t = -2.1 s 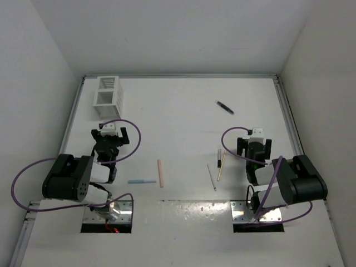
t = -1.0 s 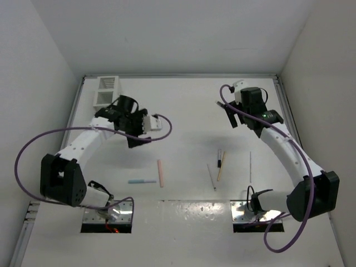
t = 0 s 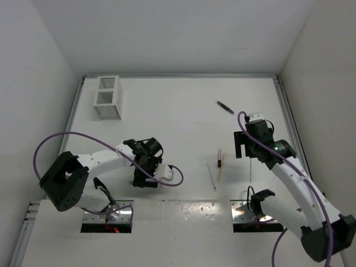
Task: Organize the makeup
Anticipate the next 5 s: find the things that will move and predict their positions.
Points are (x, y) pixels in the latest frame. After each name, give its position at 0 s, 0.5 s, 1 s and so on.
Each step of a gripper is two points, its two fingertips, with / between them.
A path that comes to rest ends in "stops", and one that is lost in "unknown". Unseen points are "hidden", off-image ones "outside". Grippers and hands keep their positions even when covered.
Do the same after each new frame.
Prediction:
light blue makeup tube: (142, 181) (142, 181) (143, 170) hidden hidden (109, 61) (104, 65) hidden hidden hidden hidden
robot's left gripper: (146, 171)/(143, 187) (146, 181)/(146, 184) (141, 170)/(142, 171) (144, 70)/(145, 71) (106, 55)/(107, 55) (109, 62)/(110, 62) (106, 69)/(107, 69) (105, 79)/(111, 80) (94, 67)/(105, 70) (97, 58)/(108, 63) (102, 59)/(113, 64)
robot's right gripper: (240, 151)/(261, 149) (248, 158)/(268, 159) (243, 153)/(262, 153) (214, 127)/(231, 121) (201, 113)/(216, 107) (209, 108)/(225, 106) (210, 111)/(226, 109) (217, 114)/(234, 112) (225, 111)/(240, 107) (228, 115)/(237, 113) (227, 114)/(231, 113)

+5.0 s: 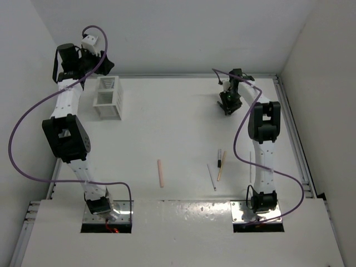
black makeup pencil: (225, 107) (221, 106) (203, 101) (178, 93) (170, 98) (169, 99) hidden (102, 63) (109, 80) (111, 83) (111, 83)
robot's left gripper: (102, 59)/(113, 64) (114, 61)/(124, 68) (144, 67)/(147, 81) (167, 78)/(164, 90) (171, 90)/(168, 95) (166, 91)/(165, 93) (118, 55)/(120, 57) (102, 65)/(104, 66) (108, 79)/(110, 80) (104, 79)/(110, 82) (89, 57)/(105, 65)
robot's right gripper: (227, 114)/(231, 113) (226, 114)/(227, 114) (207, 99)/(208, 98) (180, 99)/(180, 99) (172, 106)/(173, 106) (169, 99)/(181, 99) (205, 83)/(220, 87) (205, 97)/(220, 100) (206, 94)/(222, 96) (208, 108)/(225, 108) (223, 129)/(241, 129)

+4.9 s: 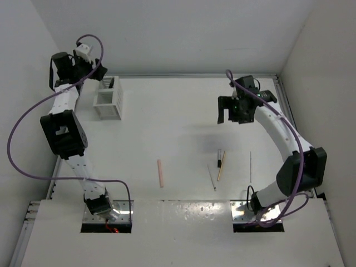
thin white makeup pencil: (250, 167) (250, 167) (250, 167) (248, 157) (243, 134) (204, 85) (184, 73) (179, 73) (163, 71) (121, 74) (101, 77)
robot's left gripper: (93, 62)/(106, 69) (84, 49)/(101, 59) (70, 52)/(91, 63) (79, 52)/(96, 63) (122, 58)/(133, 70) (166, 69)/(173, 82) (174, 70)/(179, 81) (176, 78)/(176, 79) (169, 76)/(169, 76) (105, 85)/(105, 85) (102, 84)/(102, 84)
robot's right gripper: (220, 123)/(239, 123) (242, 155)/(251, 157) (248, 167)/(253, 168) (251, 167)/(251, 167) (246, 136)/(246, 136) (200, 76)/(200, 76) (181, 73)/(181, 73) (176, 75)/(176, 75) (173, 71)/(184, 73) (182, 76)/(194, 76) (184, 85)/(198, 86)

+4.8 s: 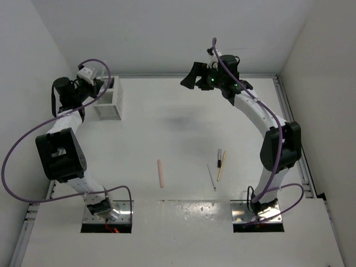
thin white makeup pencil: (101, 77) hidden hidden (110, 98) (110, 98) (110, 98) (110, 98) (110, 98) hidden hidden hidden
gold makeup pencil: (221, 166) (221, 166) (221, 166) (221, 166) (221, 166) (221, 166) (221, 166) (227, 153) (207, 117) (170, 92) (159, 88)
robot's left gripper: (101, 81)/(101, 81) (107, 91)/(107, 91) (104, 93)/(112, 98) (91, 71)/(99, 77) (96, 68)/(105, 73) (108, 79)/(117, 84) (108, 81)/(117, 85) (113, 83)/(122, 87) (149, 80)/(156, 94) (163, 82)/(168, 95) (165, 88)/(167, 91)
robot's right gripper: (182, 83)/(195, 83) (185, 84)/(200, 85) (185, 88)/(201, 88) (207, 114)/(219, 115) (223, 148)/(227, 149) (224, 154)/(228, 155) (225, 156)/(227, 156) (235, 156)/(235, 156) (212, 95)/(212, 95) (171, 79)/(171, 79) (163, 77)/(163, 77)

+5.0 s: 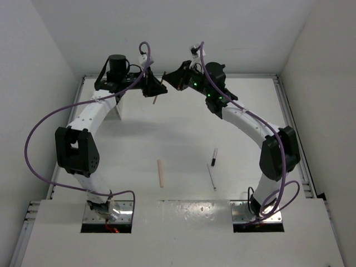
gold makeup pencil: (159, 88) (141, 80) (119, 87) hidden hidden (111, 97) stops
clear tube with black cap: (215, 157) (215, 157) (215, 157) (215, 157) (215, 157) (215, 157) (215, 157) (211, 147) (189, 106) (167, 87) (159, 86)
robot's left gripper: (166, 88)/(167, 90) (149, 81)/(149, 81) (109, 82)/(109, 83) (110, 90)/(111, 90) (106, 87)/(112, 92) (98, 68)/(105, 74) (107, 73)/(114, 79) (116, 76)/(123, 82) (147, 80)/(150, 89) (158, 83)/(160, 95) (161, 87)/(162, 94)
robot's right gripper: (163, 77)/(163, 77) (160, 84)/(172, 80) (177, 97)/(192, 94) (184, 107)/(200, 104) (202, 126)/(221, 124) (216, 145)/(224, 146) (214, 154)/(219, 155) (216, 154)/(218, 154) (185, 95)/(186, 94) (163, 86)/(164, 85) (158, 82)/(159, 81)

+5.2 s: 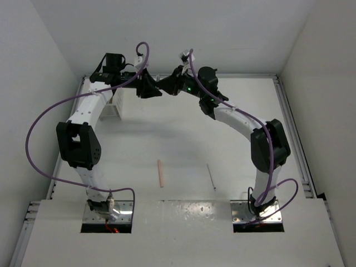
clear tube with black cap: (157, 85) (157, 85) (116, 69) (108, 74) (110, 82) (109, 85) (108, 86) hidden hidden hidden hidden
thin grey makeup pencil: (211, 177) (211, 177) (211, 177) (211, 177) (211, 177) (211, 177) (211, 177) (211, 176) (211, 170) (186, 102) (173, 88)
robot's left gripper: (161, 88)/(162, 93) (160, 90)/(161, 91) (119, 71)/(120, 73) (108, 78)/(110, 79) (105, 79)/(110, 83) (98, 68)/(106, 72) (89, 49)/(108, 60) (113, 67)/(132, 78) (130, 82)/(145, 92) (157, 90)/(164, 103) (167, 76)/(173, 90)
robot's right gripper: (156, 83)/(157, 83) (154, 84)/(162, 78) (174, 89)/(187, 85) (178, 97)/(192, 93) (179, 101)/(193, 97) (188, 119)/(203, 115) (204, 166)/(215, 162) (209, 170)/(212, 169) (207, 163)/(207, 163) (184, 91)/(184, 91) (174, 79)/(174, 79)

